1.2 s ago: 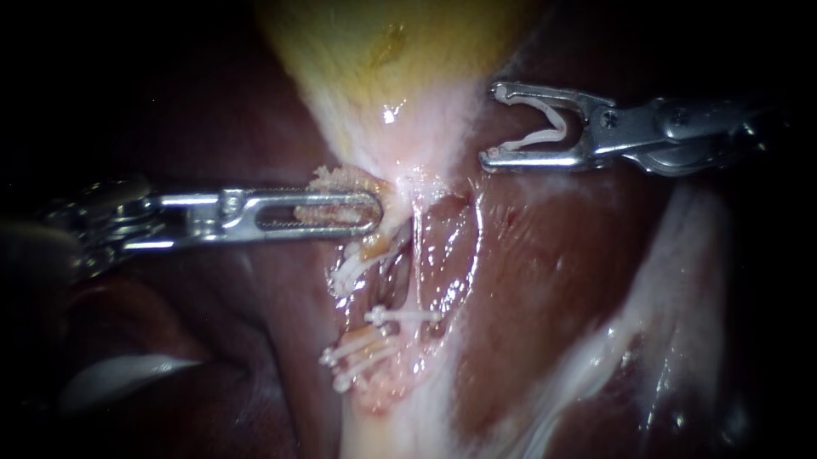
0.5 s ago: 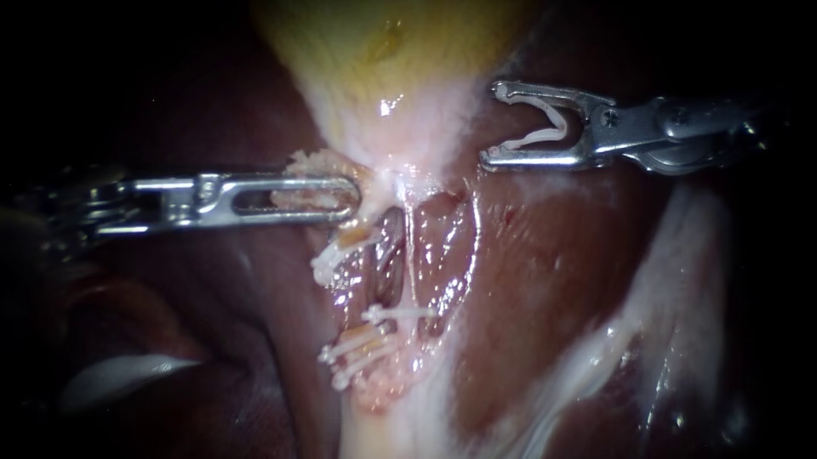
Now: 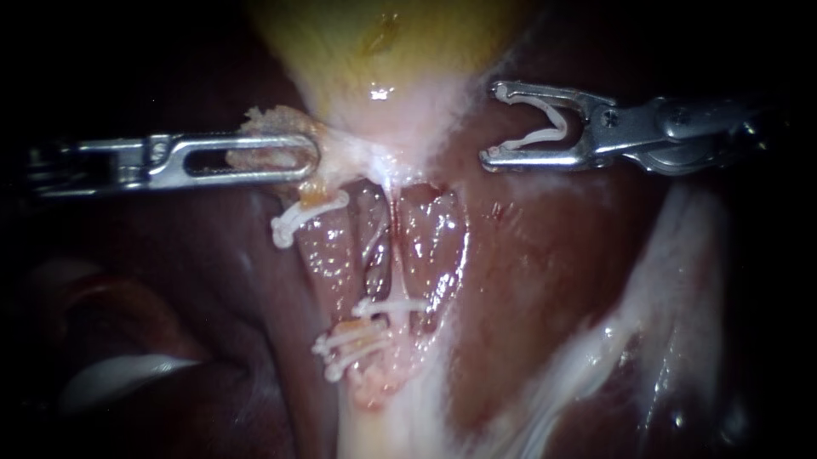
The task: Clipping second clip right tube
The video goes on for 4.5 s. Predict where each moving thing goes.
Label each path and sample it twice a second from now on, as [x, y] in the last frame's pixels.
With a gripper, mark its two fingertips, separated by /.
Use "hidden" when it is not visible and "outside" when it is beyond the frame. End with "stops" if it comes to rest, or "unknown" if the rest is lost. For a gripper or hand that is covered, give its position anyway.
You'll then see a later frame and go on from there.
white surgical clip: [536, 124] [537, 137] [525, 177] [490, 217] [452, 243] [414, 269] [397, 275] [393, 285] [390, 296] [388, 300]
right gripper: [493, 89]/[481, 159] [493, 106]/[482, 174] [480, 150]/[471, 213] [447, 193]/[437, 250] [413, 222]/[399, 275] [378, 250]/[361, 301] [361, 259]/[350, 306] [357, 268]/[349, 314] [352, 280]/[345, 328] [349, 286]/[343, 334]

